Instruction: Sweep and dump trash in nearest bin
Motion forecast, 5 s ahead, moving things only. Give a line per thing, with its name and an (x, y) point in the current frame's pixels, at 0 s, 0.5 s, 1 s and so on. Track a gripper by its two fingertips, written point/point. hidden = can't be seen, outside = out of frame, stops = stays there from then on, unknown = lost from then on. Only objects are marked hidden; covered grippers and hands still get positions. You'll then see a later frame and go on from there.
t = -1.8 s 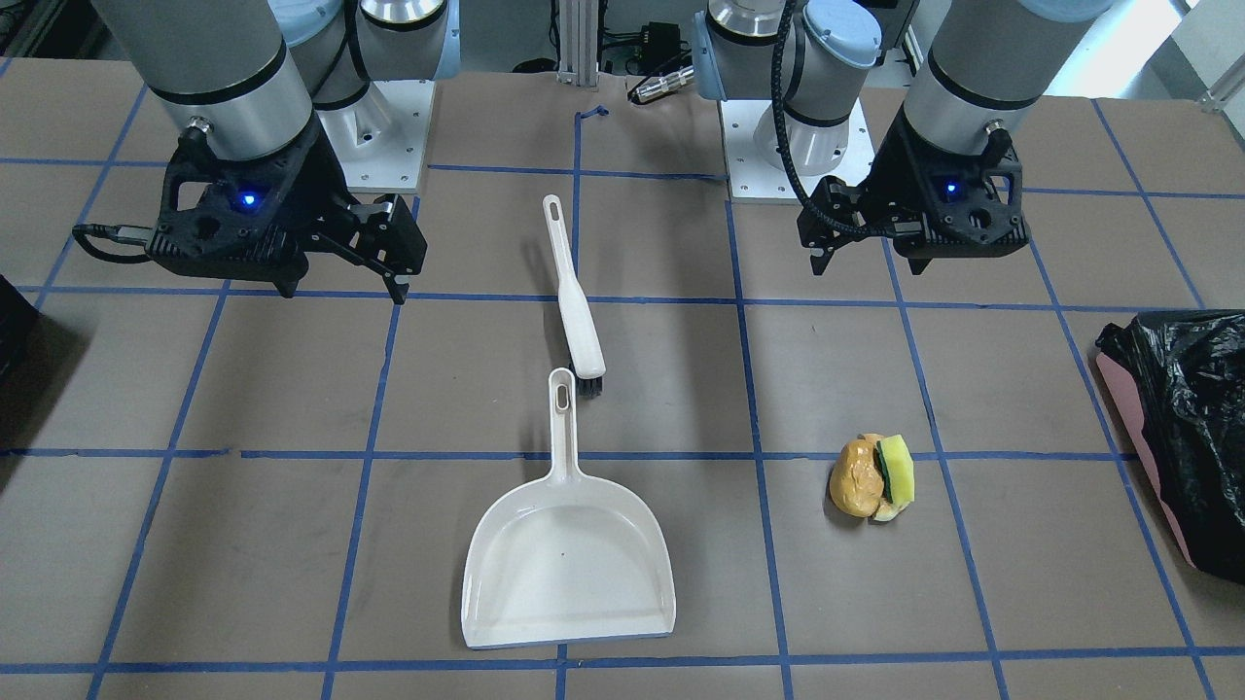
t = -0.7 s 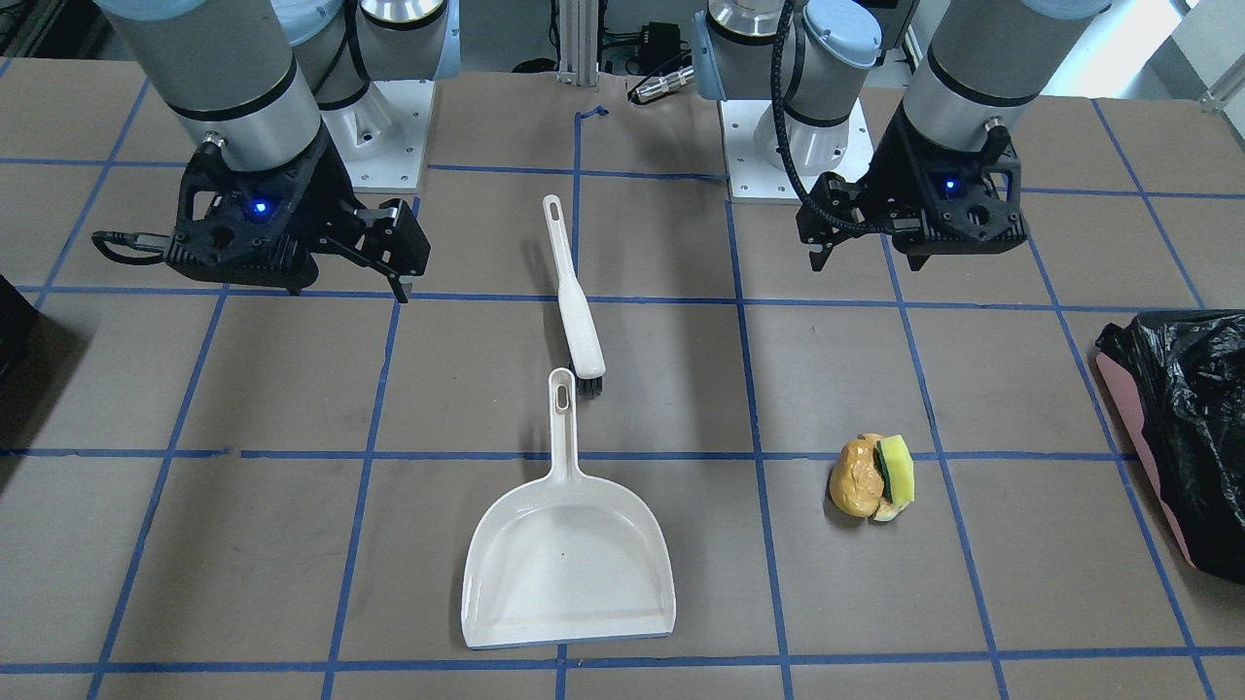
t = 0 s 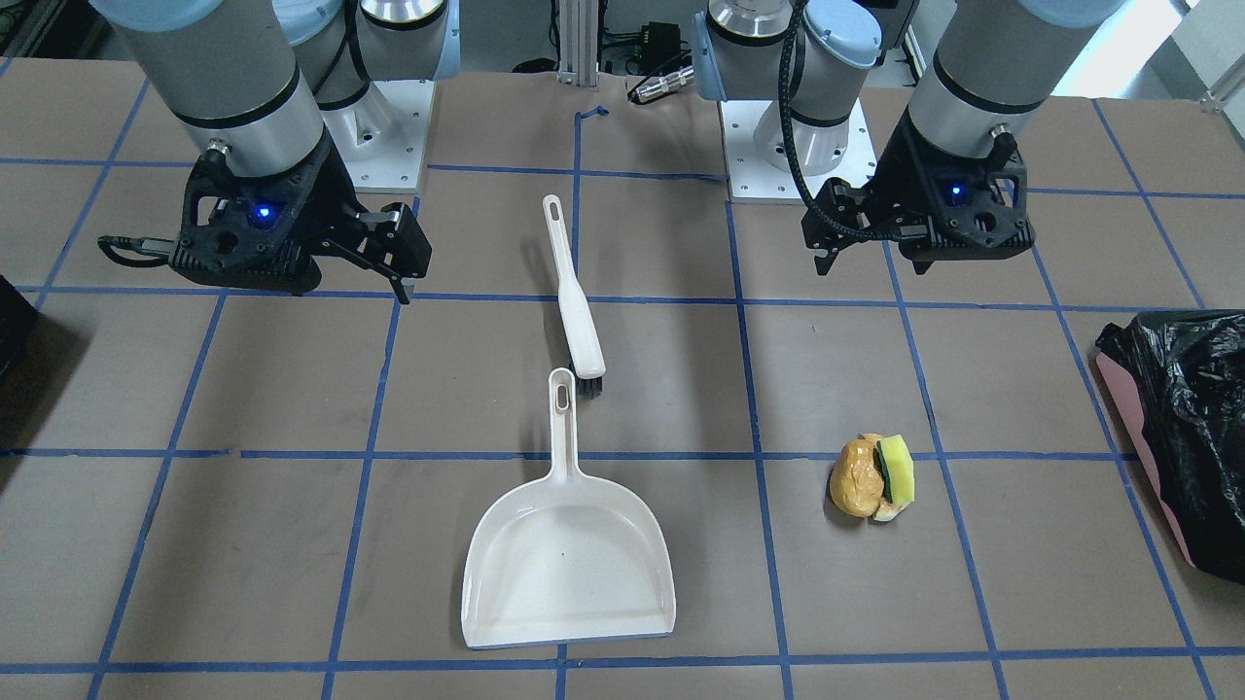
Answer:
robot's left gripper: (908, 269)/(820, 270) (918, 271)/(829, 273) (924, 275)/(836, 277) (952, 305)/(864, 304) (963, 392)/(873, 392) (878, 458)/(785, 459) (735, 478)/(648, 478) (638, 466)/(557, 461) (600, 443)/(525, 437) (590, 422)/(523, 416) (570, 419)/(542, 416)
robot's right gripper: (403, 297)/(306, 289) (403, 299)/(306, 290) (404, 299)/(307, 291) (434, 309)/(344, 300) (522, 297)/(440, 288) (568, 261)/(494, 263) (577, 243)/(511, 249) (583, 240)/(527, 247) (581, 244)/(533, 250) (581, 241)/(545, 245) (573, 238)/(551, 241)

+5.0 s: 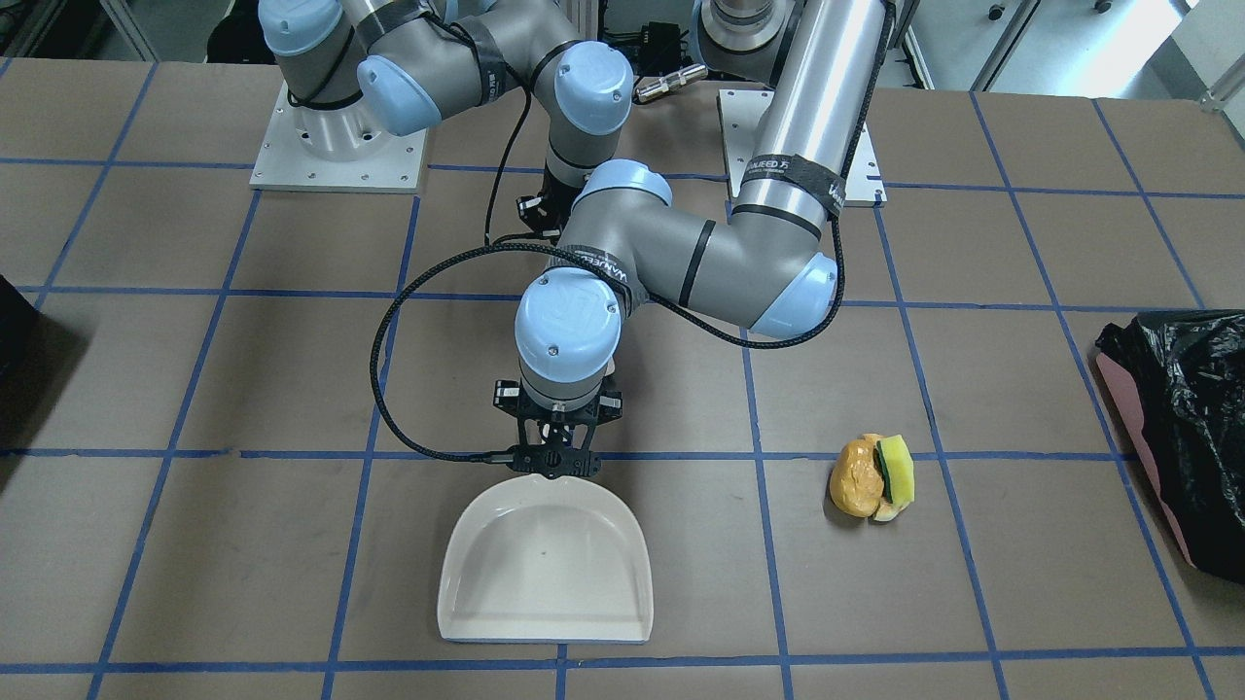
white hand brush: hidden hidden (581, 314) (591, 345) (601, 377) (629, 416) (663, 453) (710, 465) (757, 477) (790, 470) (821, 461)
white dustpan: (547, 541) (565, 571) (636, 586) (817, 569) (998, 552) (1048, 518) (1061, 484) (1039, 471) (1016, 458) (1011, 460) (1008, 464)
robot's left gripper: (570, 418)/(543, 416) (569, 420)/(542, 417) (638, 460)/(608, 456) (845, 473)/(814, 465) (1068, 432)/(1038, 417) (1176, 408)/(1152, 386) (1193, 441)/(1174, 417) (1163, 442)/(1151, 418) (1151, 454)/(1144, 429) (1141, 465)/(1135, 440) (1136, 473)/(1129, 447)
robot's right gripper: (572, 238)/(552, 241) (571, 240)/(553, 242) (570, 245)/(552, 247) (569, 256)/(551, 257) (587, 290)/(569, 291) (619, 322)/(599, 324) (654, 351)/(633, 352) (707, 371)/(687, 372) (755, 377)/(736, 377) (798, 376)/(778, 375) (826, 366)/(806, 364)

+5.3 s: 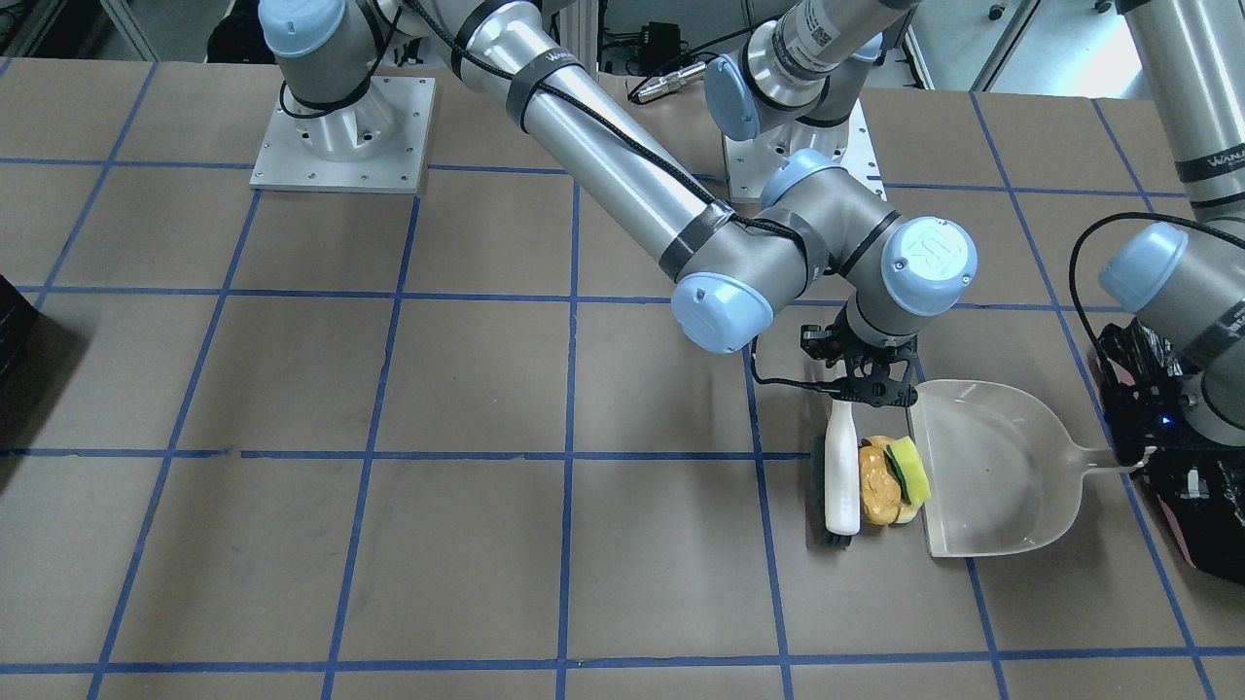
white hand brush: (840, 455) (882, 450) (924, 444) (949, 431) (956, 409) (927, 398) (867, 397) (777, 387) (682, 376) (591, 364) (577, 341)
white dustpan: (1006, 467) (1006, 467) (1006, 468) (1005, 469) (1004, 469) (1002, 471) (999, 476) (1051, 475) (1114, 474) (1176, 471) (1227, 439)
brown potato: (877, 484) (920, 491) (962, 498) (989, 503) (999, 506) (1002, 509) (999, 513) (1064, 507) (1142, 500) (1216, 494) hidden
yellow-green sponge: (908, 469) (949, 469) (990, 469) (1015, 467) (1022, 464) (1024, 464) (1022, 466) (1080, 457) (1149, 445) (1214, 434) hidden
small bread piece: (905, 509) (946, 508) (988, 506) (1014, 504) (1024, 500) (1029, 500) (1029, 503) hidden hidden hidden hidden
small orange-tan food scrap: (877, 445) (917, 450) (956, 455) (979, 458) (985, 461) (981, 466) (969, 473) (1024, 470) (1090, 464) (1154, 459) hidden
robot's left gripper: (1134, 474)/(1128, 449) (1133, 475)/(1126, 450) (1133, 476)/(1127, 450) (1134, 476)/(1127, 451) (1134, 476)/(1127, 451) (1132, 479)/(1125, 454) (1131, 483)/(1123, 458) (1130, 474)/(1123, 449) (1179, 451)/(1165, 425) outside outside
robot's right gripper: (847, 366)/(828, 364) (886, 360)/(866, 358) (929, 356)/(908, 355) (964, 342)/(943, 343) (971, 320)/(949, 322) (938, 292)/(915, 293) (881, 297)/(859, 295) (762, 296)/(741, 293) (647, 281)/(626, 278) (606, 275)/(586, 273) (589, 265)/(570, 263)

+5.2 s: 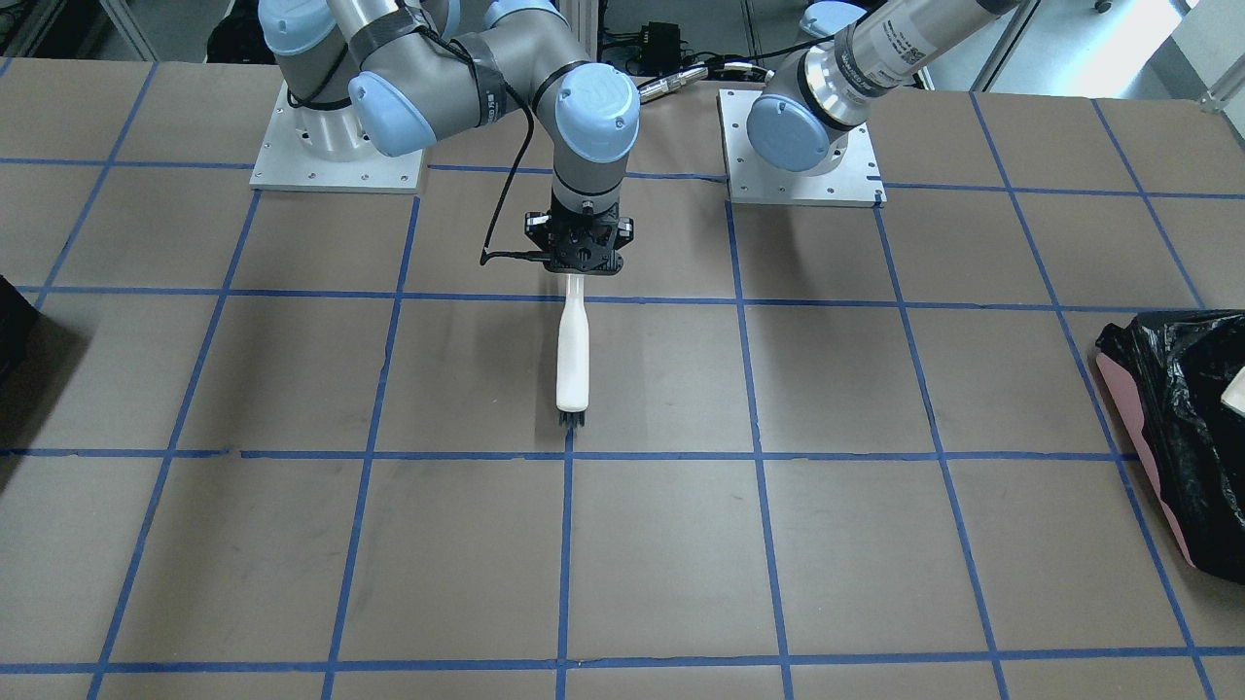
white dustpan: (1243, 428) hidden hidden hidden hidden (1228, 454) (1160, 523) (1091, 591) (915, 583) (739, 574) (633, 565)
robot's left gripper: outside outside outside outside outside outside outside (1183, 463)/(1142, 444) (932, 467)/(898, 453) (751, 443)/(720, 436) (660, 425)/(632, 419)
robot's right gripper: (584, 262)/(565, 261) (580, 255)/(562, 255) (580, 255)/(563, 254) (595, 254)/(548, 252) (605, 252)/(543, 250) (609, 238)/(543, 237) (593, 235)/(518, 240) (494, 257)/(403, 265) (344, 278)/(227, 277) (352, 256)/(240, 266) (363, 199)/(261, 211)

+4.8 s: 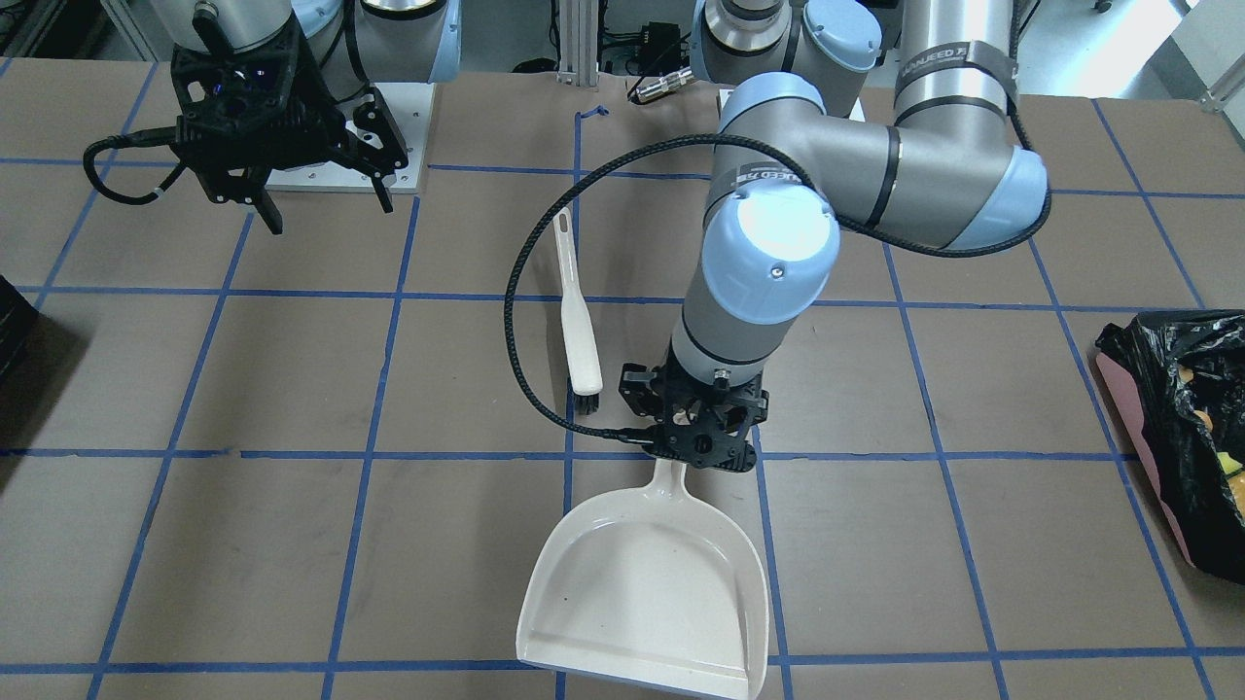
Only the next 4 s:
white dustpan: (650, 570) (615, 560) (580, 550) (552, 542) stops
robot's left gripper: (691, 431)/(662, 425) (645, 420)/(618, 415) (609, 418)/(582, 414) (587, 416)/(561, 412) (583, 410)/(555, 407) (604, 405)/(530, 398) (671, 424)/(593, 418) (844, 421)/(758, 423) (929, 352)/(837, 351)
robot's right gripper: (382, 212)/(279, 230) (339, 200)/(234, 206) (348, 199)/(247, 202) (353, 199)/(253, 200) (352, 201)/(251, 203) (352, 201)/(252, 203) (352, 201)/(252, 203) stops

